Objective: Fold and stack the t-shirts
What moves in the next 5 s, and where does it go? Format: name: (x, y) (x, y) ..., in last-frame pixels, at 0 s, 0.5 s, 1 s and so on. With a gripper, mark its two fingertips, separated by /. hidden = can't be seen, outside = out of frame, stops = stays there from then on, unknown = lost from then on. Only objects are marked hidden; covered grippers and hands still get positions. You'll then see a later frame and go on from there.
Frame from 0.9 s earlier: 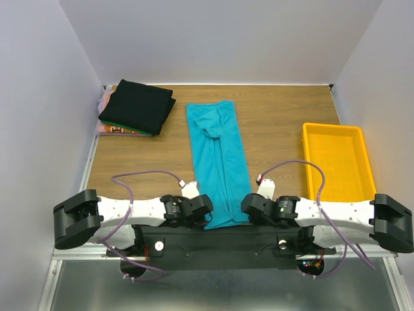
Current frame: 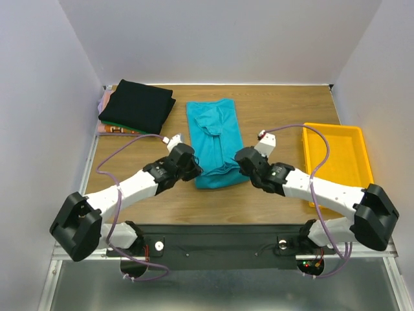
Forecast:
teal t-shirt: (216, 144) (216, 139) (215, 135) (215, 135) (215, 135) (215, 134) (222, 169) (222, 162) (220, 153) (219, 140) (219, 131)
robot's left gripper: (202, 169)/(202, 169) (198, 149)/(198, 149) (188, 145)/(205, 137) (184, 163)/(202, 155) (191, 175)/(202, 170) (201, 169)/(201, 169) (209, 205)/(209, 205) (209, 192)/(209, 192) (197, 159)/(197, 159) (192, 137)/(192, 137) (188, 116)/(204, 108)
robot's right gripper: (246, 162)/(246, 162) (239, 138)/(239, 138) (226, 131)/(244, 136) (235, 150)/(254, 154) (243, 166)/(253, 169) (243, 167)/(243, 167) (259, 196)/(259, 196) (260, 176)/(260, 176) (252, 140)/(252, 140) (246, 119)/(246, 119) (236, 106)/(248, 110)

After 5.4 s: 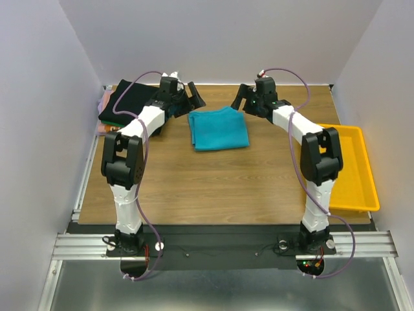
teal t-shirt: (219, 130) (220, 131) (221, 155) (222, 172) (222, 173) (222, 172) (215, 166) (194, 137) (167, 113) (152, 98) (145, 100)
robot's left gripper: (190, 111)/(206, 104) (203, 139)/(218, 133) (202, 166)/(217, 161) (186, 175)/(203, 170) (187, 174)/(206, 171) (201, 168)/(202, 167) (194, 156)/(194, 156) (176, 122)/(176, 122) (153, 94)/(153, 94) (139, 75)/(139, 75) (117, 82)/(125, 83)
robot's right gripper: (231, 106)/(248, 111) (219, 135)/(234, 139) (220, 163)/(236, 164) (235, 171)/(250, 172) (244, 171)/(262, 175) (246, 171)/(264, 176) (249, 176)/(267, 180) (250, 176)/(270, 180) (251, 175)/(271, 180) (252, 176)/(272, 180) (253, 177)/(273, 182)

